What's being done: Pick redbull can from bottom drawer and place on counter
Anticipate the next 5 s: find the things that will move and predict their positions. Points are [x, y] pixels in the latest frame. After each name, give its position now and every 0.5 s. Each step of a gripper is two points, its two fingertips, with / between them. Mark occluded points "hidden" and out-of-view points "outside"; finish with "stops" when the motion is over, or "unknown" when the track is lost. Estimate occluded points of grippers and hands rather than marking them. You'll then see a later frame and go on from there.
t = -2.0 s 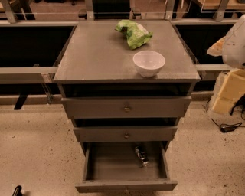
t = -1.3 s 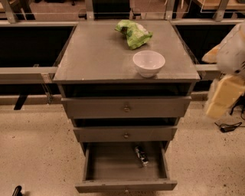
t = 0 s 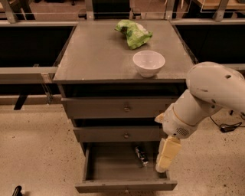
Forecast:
robot gripper: [155, 120]/[160, 171] [150, 129]/[151, 175] [148, 127]/[145, 171] [150, 127]/[146, 168] [157, 124]/[149, 160] [161, 124]/[150, 158] [162, 124]/[151, 158] [161, 126]/[147, 155] [161, 126]/[144, 154] [159, 129]/[145, 152] [152, 136]/[145, 147]

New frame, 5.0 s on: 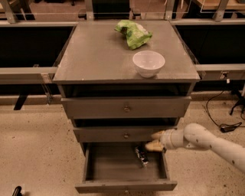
robot gripper: [152, 136]/[145, 147] [150, 142]/[146, 150] [148, 149]/[146, 153] [147, 151]/[144, 157] [149, 147]/[140, 164] [152, 144]/[140, 168] [151, 144]/[138, 170] [149, 145]/[136, 169] [150, 146]/[136, 170] [150, 148]/[136, 170] [149, 150]/[137, 169]

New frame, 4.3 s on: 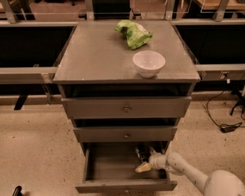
crushed Red Bull can: [142, 156] [142, 156] [142, 156] [142, 156] [140, 157] [137, 157] [134, 157] [133, 154] [134, 153] [135, 148] [137, 136]
robot gripper: [150, 147]/[136, 170] [149, 149]/[137, 169] [148, 151]/[137, 168] [148, 153]/[138, 167] [145, 155]/[139, 165] [143, 156]/[139, 165] [141, 157]/[137, 165] [141, 153]/[138, 163] [142, 151]/[140, 163] [143, 145]/[142, 159] [144, 130]/[146, 145]

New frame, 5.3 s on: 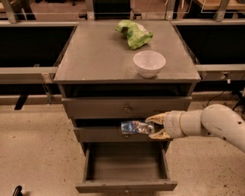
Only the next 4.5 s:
crushed Red Bull can: [138, 127] [135, 122] [124, 104] [108, 80] [98, 62] [93, 56] [91, 54] [91, 55] [94, 56] [96, 57]
robot gripper: [145, 121]/[149, 136] [143, 114]/[147, 130] [131, 95]/[137, 111] [114, 69]/[123, 86] [105, 51]/[113, 69] [101, 47]/[106, 63] [99, 46]/[102, 62] [100, 44]/[103, 63] [105, 37]/[108, 66] [111, 29]/[114, 69]

